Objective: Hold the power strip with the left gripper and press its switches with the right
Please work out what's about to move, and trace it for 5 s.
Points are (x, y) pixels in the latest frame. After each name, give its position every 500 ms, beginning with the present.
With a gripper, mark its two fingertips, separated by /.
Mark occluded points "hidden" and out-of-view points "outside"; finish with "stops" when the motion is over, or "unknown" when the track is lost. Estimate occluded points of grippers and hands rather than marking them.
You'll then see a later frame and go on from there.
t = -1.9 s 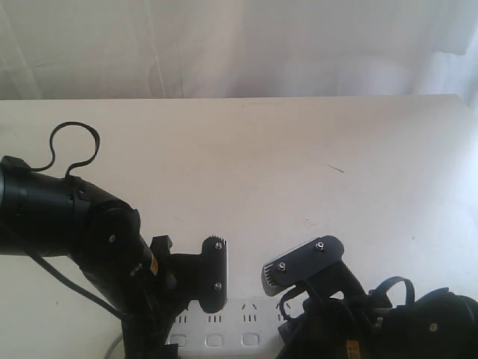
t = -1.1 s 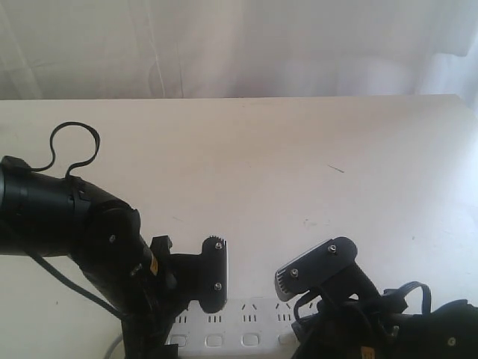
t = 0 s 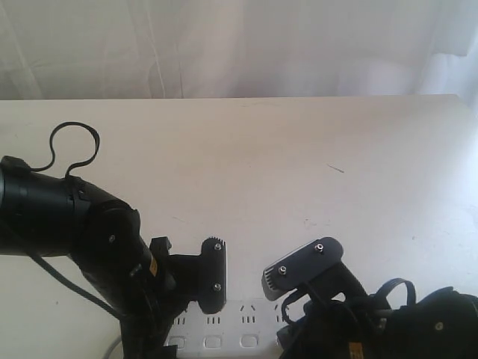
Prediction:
robot's right gripper: (281, 350)/(281, 350) (275, 341)/(275, 341) (284, 332)/(284, 332) (321, 338)/(321, 338) (321, 337)/(321, 337) (318, 344)/(318, 344) (320, 343)/(320, 343) (299, 336)/(299, 336) (302, 341)/(302, 341) (306, 332)/(306, 332) (306, 337)/(307, 337)

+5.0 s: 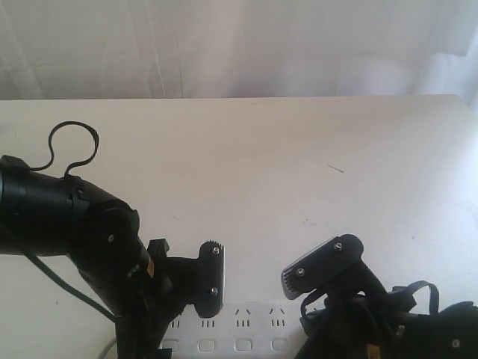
robot's right gripper: (306, 337)/(307, 337) (309, 348)/(309, 348) (307, 352)/(307, 352) (319, 344)/(319, 344) (319, 344)/(319, 344) (311, 340)/(311, 339) (314, 348)/(314, 348) (312, 349)/(312, 349) (314, 351)/(314, 351) (317, 332)/(318, 332) (351, 195)/(352, 195)

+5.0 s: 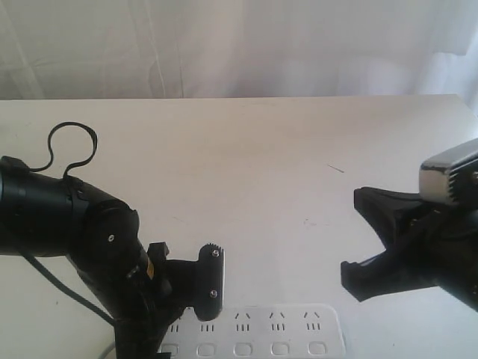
white power strip: (236, 337) (254, 313) stops
robot's left gripper: (209, 259)/(210, 326) (234, 210)/(237, 291) (216, 184)/(211, 271) (181, 158)/(194, 254) (160, 182)/(169, 279) (169, 199)/(170, 202) (217, 111)/(219, 115) (105, 128)/(108, 133) (89, 188)/(92, 192) (83, 186)/(86, 190) (84, 187)/(87, 191)
robot's right gripper: (351, 195)/(352, 195) (351, 194)/(351, 194) (350, 195)/(350, 195) (351, 196)/(351, 196) (351, 196)/(351, 196) (379, 178)/(379, 178) outside outside outside outside outside

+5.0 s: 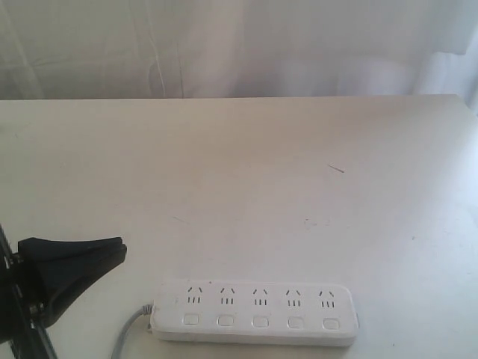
robot's left gripper: (84, 187)/(87, 191) (92, 200)/(94, 204) (85, 190)/(88, 194) outside outside outside outside outside outside outside outside
robot's right gripper: outside (456, 244)/(456, 244) (439, 265)/(439, 265) (439, 265)/(439, 265) (439, 264)/(439, 264) (440, 264)/(440, 264) (440, 264)/(440, 264) (440, 264)/(440, 264) (440, 264)/(440, 264) (440, 264)/(440, 264) outside

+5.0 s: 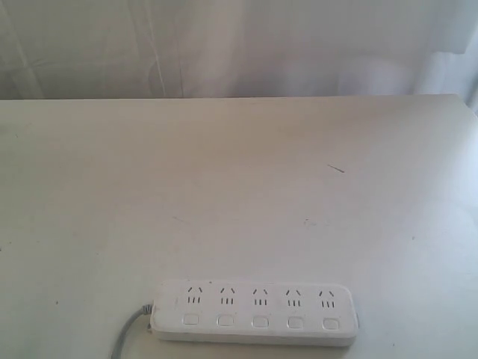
robot's right gripper: outside outside (453, 298)/(453, 298) outside outside outside outside outside stops

